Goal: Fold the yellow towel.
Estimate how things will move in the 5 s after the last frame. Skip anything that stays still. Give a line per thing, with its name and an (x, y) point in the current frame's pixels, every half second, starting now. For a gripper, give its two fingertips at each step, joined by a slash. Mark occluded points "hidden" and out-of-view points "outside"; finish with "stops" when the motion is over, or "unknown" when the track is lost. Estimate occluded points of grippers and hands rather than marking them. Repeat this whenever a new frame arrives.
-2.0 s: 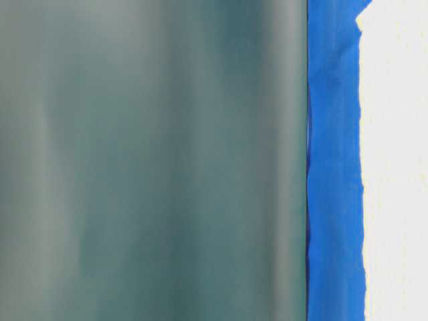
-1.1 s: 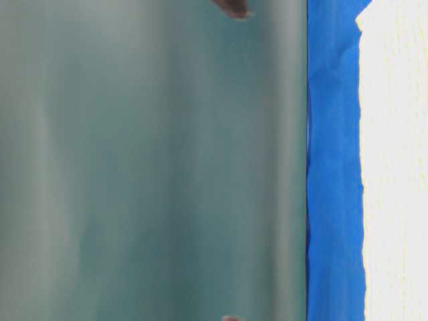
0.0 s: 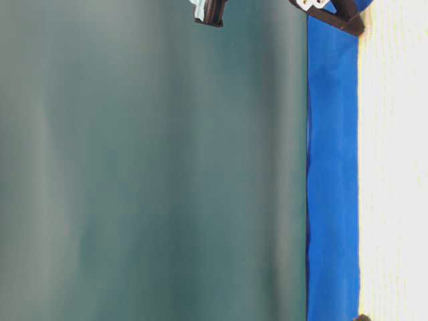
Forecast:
yellow checked towel: (395, 162) (392, 162) (386, 161) (380, 162) (378, 159) (396, 162) (414, 166) (422, 166) stops
left gripper: (370, 318)/(363, 316) (359, 315)/(353, 311) (337, 309)/(330, 305) (320, 309)/(313, 305) outside outside outside outside outside outside outside
right gripper: (364, 29)/(358, 35) (351, 29)/(345, 35) (330, 29)/(324, 35) (326, 21)/(320, 27) outside outside outside outside outside outside outside

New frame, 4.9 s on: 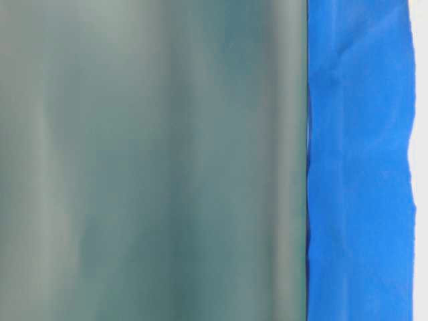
yellow checked towel: (422, 164) (421, 164) (419, 164) (400, 159) (350, 164) (352, 164) (354, 180) (349, 133) (343, 83) (337, 39) (331, 31)
right gripper: outside outside outside outside outside outside (280, 45)/(275, 50) (275, 61)/(271, 67) (270, 79)/(266, 84) (265, 91)/(261, 96) (260, 73)/(256, 78)

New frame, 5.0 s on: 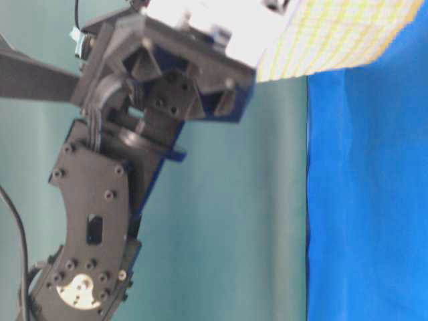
yellow checked towel: (331, 30) (362, 30) (378, 75) (395, 131) (393, 143) (392, 156) (391, 166) stops
left gripper: outside outside (367, 29)/(352, 24) (387, 110)/(370, 102) (335, 142)/(318, 133) (282, 175)/(266, 165) (250, 200)/(234, 190) (289, 199)/(277, 193) (326, 199)/(317, 196) (348, 199)/(341, 195) (344, 200)/(339, 197)
right gripper: (259, 72)/(256, 77) (263, 88)/(260, 92) (278, 144)/(274, 150) (275, 165)/(271, 173) (267, 142)/(260, 148) (258, 119)/(250, 124) (257, 104)/(248, 108) (286, 119)/(277, 124) (319, 127)/(312, 132) (346, 128)/(340, 134) (343, 125)/(338, 130)

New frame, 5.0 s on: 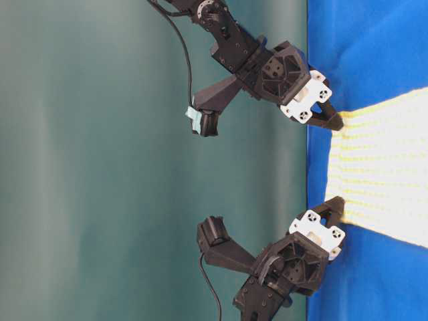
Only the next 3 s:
yellow checked towel: (390, 167) (389, 167) (380, 167) (384, 165) (400, 162) (413, 160) (415, 161)
left gripper: (344, 200)/(339, 197) (342, 203)/(337, 199) (319, 201)/(314, 198) (339, 207)/(332, 202) (394, 227)/(384, 220) (427, 243)/(413, 239) (427, 245)/(421, 239)
right gripper: (343, 125)/(338, 130) (337, 126)/(333, 131) (319, 124)/(315, 130) (334, 111)/(328, 117) (378, 92)/(371, 100) (419, 77)/(413, 87) (427, 76)/(427, 90)

